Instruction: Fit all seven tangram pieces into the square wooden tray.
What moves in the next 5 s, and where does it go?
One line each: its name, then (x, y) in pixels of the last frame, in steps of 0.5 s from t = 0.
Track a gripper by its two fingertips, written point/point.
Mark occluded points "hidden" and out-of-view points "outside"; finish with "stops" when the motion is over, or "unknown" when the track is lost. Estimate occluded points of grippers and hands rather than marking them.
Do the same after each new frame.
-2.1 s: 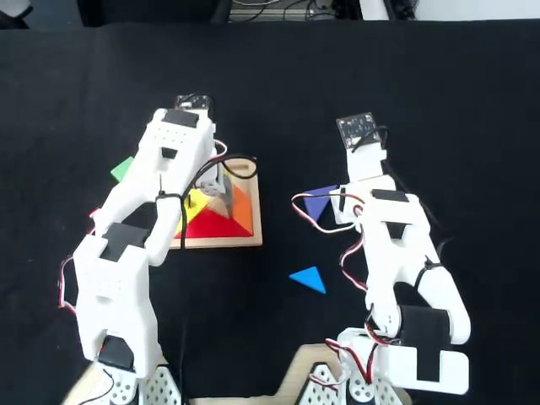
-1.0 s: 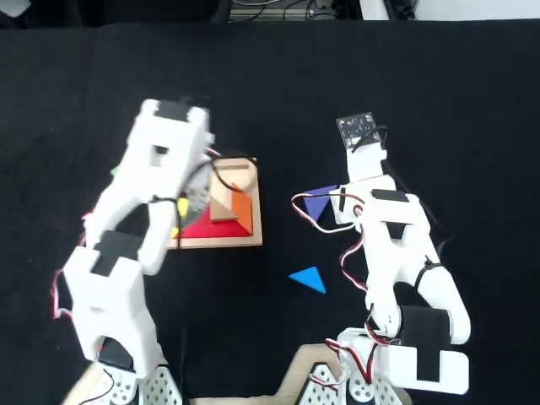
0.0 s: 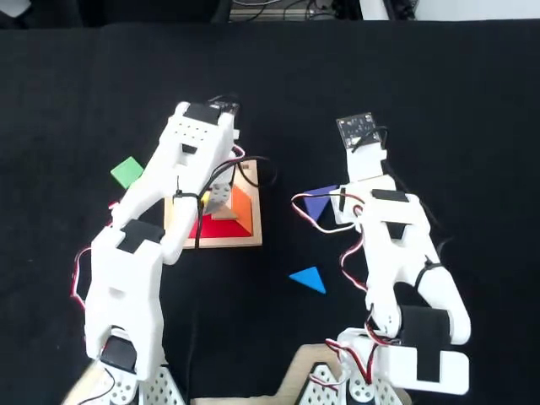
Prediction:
small tan triangle: (221, 211) (222, 209) (223, 206) (224, 204) (224, 200) stops
green square: (128, 173) (128, 173) (128, 173) (128, 173) (128, 173) (128, 173) (128, 173) (125, 171) (117, 166) (112, 162) (110, 160)
left gripper: (209, 213)/(200, 208) (215, 198)/(205, 195) (221, 190)/(211, 186) (218, 202)/(208, 197) (211, 203)/(200, 198) (182, 182)/(159, 180) (141, 165)/(104, 162) (138, 174)/(104, 159) (137, 183)/(103, 159) (128, 176)/(101, 156) (123, 162)/(101, 147)

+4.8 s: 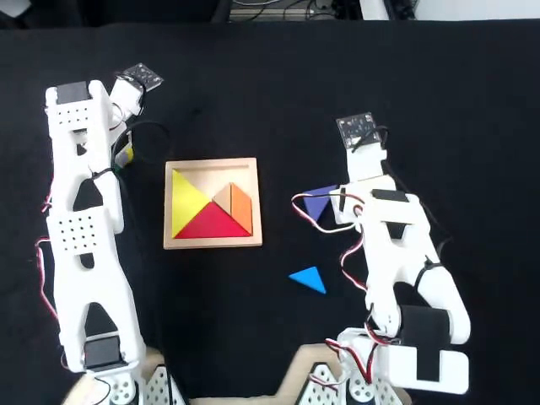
green square: (110, 160) hidden (179, 173) (205, 183) (214, 186) stops
left gripper: (121, 169)/(100, 154) (124, 152)/(103, 138) (187, 180)/(168, 165) (215, 190)/(194, 175) (225, 192)/(205, 177) (225, 189)/(202, 175) (225, 183)/(197, 169) (225, 178)/(192, 164) (223, 180)/(192, 164) (221, 184)/(193, 166) (223, 187)/(193, 167)

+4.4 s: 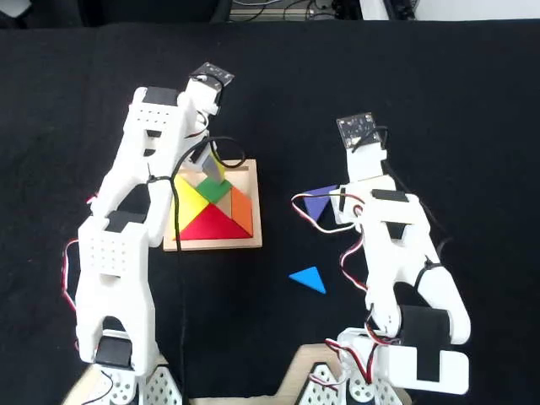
left gripper: (221, 183)/(193, 165) (222, 186)/(193, 167) (224, 189)/(193, 169) (225, 192)/(193, 170) (224, 190)/(193, 169) (222, 188)/(193, 168) (228, 193)/(198, 172) (227, 198)/(196, 178) (220, 199)/(191, 179) (209, 201)/(180, 183) (180, 216)/(146, 209)
right gripper: (364, 224)/(375, 222) (364, 224)/(375, 222) (364, 224)/(375, 222) (364, 224)/(375, 222) (364, 224)/(375, 222) (364, 224)/(375, 222) (364, 224)/(375, 222) (364, 224)/(375, 222) (364, 224)/(375, 222) (361, 223)/(372, 220) (346, 215)/(358, 211)

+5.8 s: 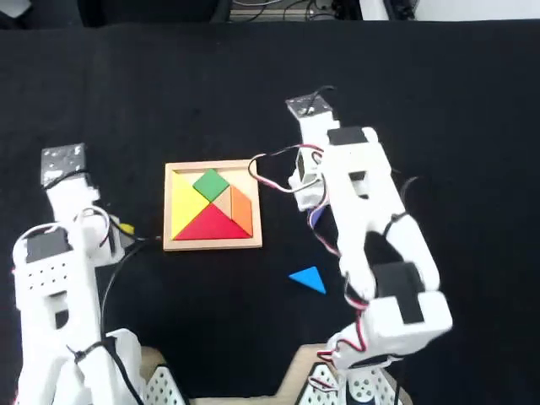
small tan triangle: (224, 202) (224, 202) (224, 202) (215, 178) (213, 172) (215, 176) (216, 178) (217, 179) (217, 180) (216, 183) (222, 197)
green square: (211, 185) (211, 185) (211, 185) (202, 162) (199, 156) (201, 160) (202, 162) (203, 163) (203, 165) (203, 168) (208, 181)
purple triangle: (318, 201) (318, 201) hidden hidden hidden (301, 165) (302, 165) (303, 166) (304, 167) (303, 170) (310, 182)
small blue triangle: (310, 278) (310, 278) (309, 276) (287, 233) (282, 223) (289, 232) (291, 235) (292, 237) (293, 239) (293, 242) (301, 256)
square wooden tray: (213, 205) (213, 205) (213, 205) (204, 181) (202, 175) (204, 180) (204, 181) (205, 182) (205, 183) (205, 187) (210, 200)
large yellow triangle: (185, 204) (185, 204) (185, 204) (177, 182) (175, 176) (177, 180) (177, 182) (178, 183) (178, 184) (177, 188) (182, 201)
large red triangle: (212, 226) (212, 226) (212, 226) (204, 201) (202, 195) (203, 199) (204, 201) (204, 202) (205, 203) (205, 207) (211, 221)
orange parallelogram: (241, 210) (241, 210) (241, 210) (232, 185) (229, 179) (232, 183) (233, 185) (233, 186) (234, 187) (234, 190) (239, 204)
black tablecloth: (270, 213) (270, 213) (270, 212) (265, 191) (263, 186) (265, 189) (265, 191) (265, 191) (266, 192) (266, 195) (269, 207)
left gripper: (133, 240)/(91, 251) (134, 250)/(96, 260) (134, 251)/(97, 262) (135, 252)/(98, 262) (135, 252)/(98, 262) (135, 252)/(98, 262) (126, 228)/(89, 239) (115, 197)/(77, 210) (105, 167)/(66, 181) (113, 174)/(78, 178) (115, 196)/(88, 192)
right gripper: (322, 202)/(336, 197) (340, 204)/(354, 185) (325, 211)/(337, 185) (304, 186)/(315, 163) (304, 180)/(315, 158) (315, 184)/(323, 160) (340, 179)/(351, 157) (366, 172)/(383, 153) (393, 165)/(416, 149) (379, 173)/(394, 160) (383, 185)/(393, 174)

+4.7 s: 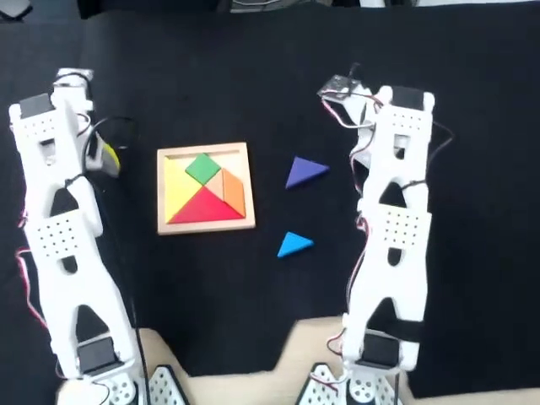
small tan triangle: (216, 185) (226, 205) (229, 211) (228, 207) stops
green square: (202, 169) (211, 189) (214, 194) (214, 191) stops
purple triangle: (303, 171) (314, 189) (318, 195) (318, 193) (317, 191) (316, 190) (316, 190) (316, 190) (316, 191) (315, 194) (302, 181)
small blue triangle: (294, 244) (306, 264) (310, 271) (308, 268) stops
square wooden tray: (205, 188) (214, 209) (217, 214) (216, 210) stops
large yellow triangle: (177, 189) (186, 209) (188, 215) (188, 210) stops
large red triangle: (205, 208) (215, 230) (218, 236) (217, 232) stops
orange parallelogram: (234, 192) (243, 212) (246, 218) (245, 215) stops
black tablecloth: (266, 197) (271, 214) (273, 219) (272, 216) stops
left gripper: (116, 177)/(83, 177) (115, 209)/(92, 201) (115, 211)/(94, 203) (117, 195)/(91, 189) (100, 155)/(68, 157) (90, 163)/(46, 177) (104, 223)/(59, 241) (116, 251)/(76, 268) (121, 254)/(83, 270) stops
right gripper: (374, 176)/(386, 164) (389, 191)/(398, 181) (406, 194)/(416, 182) (423, 191)/(437, 173) (395, 182)/(415, 161) (344, 192)/(359, 165) (322, 203)/(330, 175) (319, 205)/(327, 179) (319, 204)/(326, 183) (319, 205)/(325, 186) (308, 190)/(314, 171)

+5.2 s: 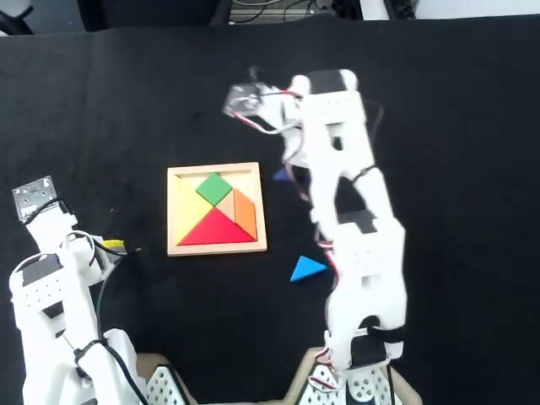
purple triangle: (294, 170) (254, 171) (245, 180) stops
right gripper: (300, 179)/(306, 160) (245, 176)/(262, 164) (236, 184)/(254, 171) (232, 185)/(251, 172) (231, 186)/(252, 172) (230, 175)/(255, 161) (231, 175)/(256, 161) (277, 163)/(300, 150) (319, 167)/(341, 153) (316, 221)/(332, 200) (312, 274)/(322, 246)

